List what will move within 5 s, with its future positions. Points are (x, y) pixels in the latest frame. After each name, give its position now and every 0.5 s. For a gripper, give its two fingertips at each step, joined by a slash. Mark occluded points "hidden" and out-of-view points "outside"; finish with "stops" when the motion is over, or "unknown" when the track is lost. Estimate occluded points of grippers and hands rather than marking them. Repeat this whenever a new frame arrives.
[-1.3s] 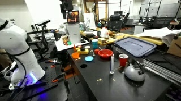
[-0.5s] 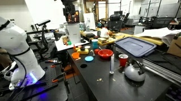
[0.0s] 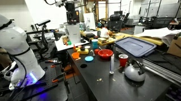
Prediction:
gripper: (75, 25)/(71, 25) (77, 29)/(74, 28) (79, 34)/(76, 33) (79, 37)/(76, 36) (77, 40)/(75, 38) (78, 42)/(77, 40) (79, 44)/(79, 42) (81, 47)/(80, 44) (82, 49)/(82, 46) stops

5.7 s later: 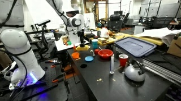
yellow sponge with black handle: (82, 48) (84, 43) (87, 42) (88, 41) (89, 43) (91, 49) (90, 55) (89, 59) (90, 68) (89, 76) hidden
gripper: (82, 46)/(82, 44) (83, 41)/(83, 39) (86, 39)/(86, 37) (86, 38)/(87, 36) (87, 39)/(88, 38) (88, 45)/(90, 44) (86, 50)/(90, 48) (84, 55)/(90, 52) (84, 54)/(90, 50) (76, 43)/(78, 41) (71, 42)/(71, 41)

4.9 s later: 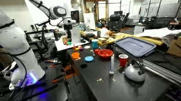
gripper: (71, 42)/(71, 40) (73, 45)/(73, 44) (75, 49)/(75, 49) (78, 51)/(78, 51) (80, 51)/(80, 51) (81, 52)/(81, 52) (81, 50)/(80, 48) (78, 47)/(75, 44) (76, 48)/(73, 45) (77, 51)/(73, 48) (78, 53)/(74, 51)

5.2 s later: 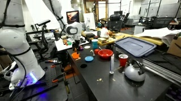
small orange bowl: (76, 56) (76, 56) (76, 56) (76, 56) (79, 54) (82, 52) (86, 52) (90, 53) (92, 57) (93, 58) (98, 55)
gripper: (78, 54)/(74, 51) (78, 55)/(74, 52) (77, 57)/(75, 55) (78, 57)/(78, 57) (80, 55)/(80, 55) (82, 54)/(82, 54) (86, 53)/(86, 53) (89, 55)/(89, 55) (89, 59)/(89, 59) (90, 59)/(90, 59) (96, 55)/(96, 55)

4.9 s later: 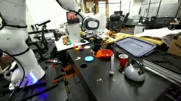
small orange bowl: (98, 54) (100, 60) (101, 63) stops
gripper: (95, 55)/(96, 55) (100, 57)/(100, 57) (95, 53)/(97, 52) (83, 46)/(84, 43) (78, 45)/(77, 42) (73, 40)/(70, 38) (71, 37)/(67, 36) (71, 38)/(67, 36) (71, 39)/(67, 38) (77, 46)/(75, 44) (85, 55)/(84, 53)

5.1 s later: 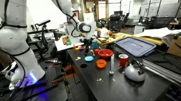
gripper: (86, 56)/(85, 54) (89, 54)/(89, 54) (90, 55)/(90, 54) (90, 55)/(90, 53) (92, 53)/(92, 50) (94, 49)/(93, 47) (94, 49)/(93, 47) (94, 49)/(92, 47) (93, 50)/(92, 48) (92, 55)/(92, 55) (95, 59)/(95, 59)

